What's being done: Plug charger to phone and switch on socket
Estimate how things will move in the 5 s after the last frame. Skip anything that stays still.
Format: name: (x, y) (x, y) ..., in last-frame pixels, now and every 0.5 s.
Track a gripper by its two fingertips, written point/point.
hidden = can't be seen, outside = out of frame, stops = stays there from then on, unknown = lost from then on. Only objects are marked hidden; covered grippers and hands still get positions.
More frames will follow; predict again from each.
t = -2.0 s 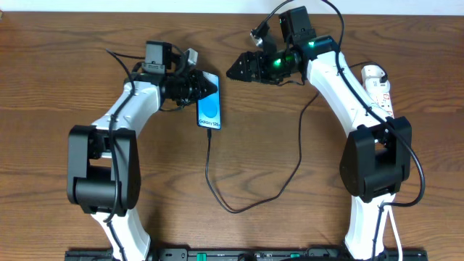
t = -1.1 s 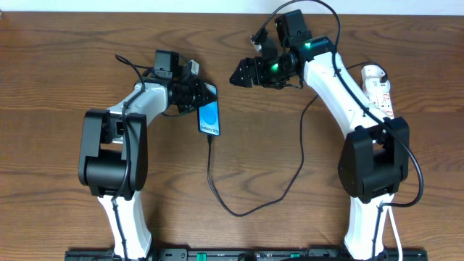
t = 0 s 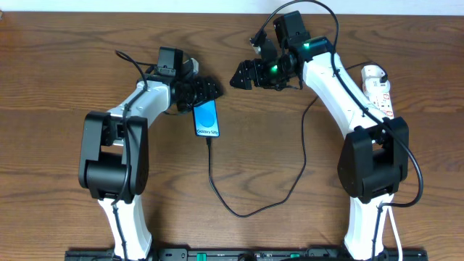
robot's left gripper: (201, 102)/(220, 94) (186, 99)/(208, 92) (155, 95)/(178, 85) (142, 81)/(172, 69) (143, 87)/(172, 75) stops
robot's right gripper: (232, 83)/(254, 84) (231, 84)/(255, 83) (246, 82)/(262, 82) (309, 66)/(309, 66) (376, 73)/(376, 73) (419, 83)/(419, 83) (414, 99)/(414, 99) (406, 99)/(406, 99) (403, 90)/(403, 90) (396, 94)/(396, 94) (395, 93)/(395, 93)

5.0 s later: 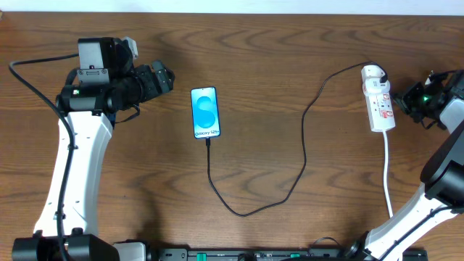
robot's right gripper: (395, 93)/(395, 93) (390, 92)/(390, 92) (390, 95)/(390, 95) (390, 95)/(390, 95) (388, 93)/(388, 93) (387, 94)/(387, 94) (386, 95)/(386, 95) (386, 95)/(386, 95) (444, 91)/(444, 91) (441, 59)/(441, 59) (365, 84)/(370, 84)

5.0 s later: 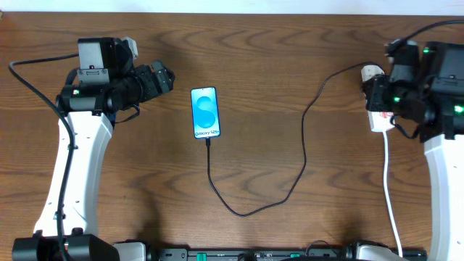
robot's left gripper: (143, 87)/(172, 75) (143, 87)/(172, 75) (143, 87)/(172, 75) (143, 87)/(172, 75) (143, 87)/(172, 75) (143, 87)/(172, 75) (143, 87)/(172, 75) (136, 83)/(168, 72) (130, 91)/(166, 86) (116, 127)/(152, 120) (117, 148)/(151, 141)
robot's right gripper: (365, 84)/(370, 84) (343, 100)/(382, 101) (344, 99)/(383, 99) (338, 110)/(379, 106) (333, 147)/(373, 143) stops

